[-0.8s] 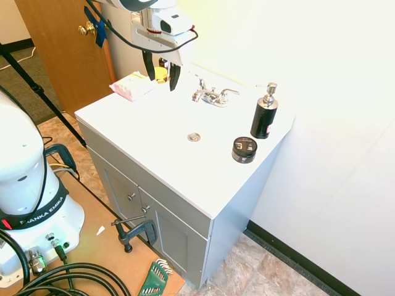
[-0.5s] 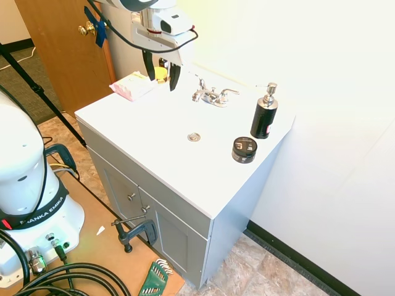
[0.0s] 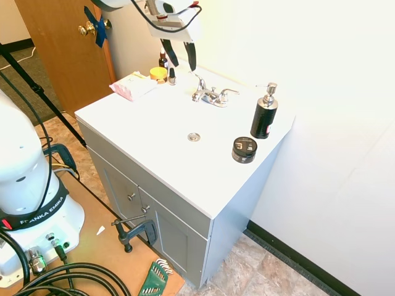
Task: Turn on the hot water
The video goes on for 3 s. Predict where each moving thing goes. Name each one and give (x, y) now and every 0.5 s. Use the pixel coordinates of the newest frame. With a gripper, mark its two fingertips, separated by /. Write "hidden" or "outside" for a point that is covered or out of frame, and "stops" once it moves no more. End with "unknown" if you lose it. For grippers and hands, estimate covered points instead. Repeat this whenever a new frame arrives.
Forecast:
gripper: (192, 67)/(176, 63) (200, 63)/(187, 60) (209, 69)/(196, 67) (209, 77)/(197, 73) (205, 80)/(192, 77) (202, 70)/(189, 68) (202, 77)/(189, 75)

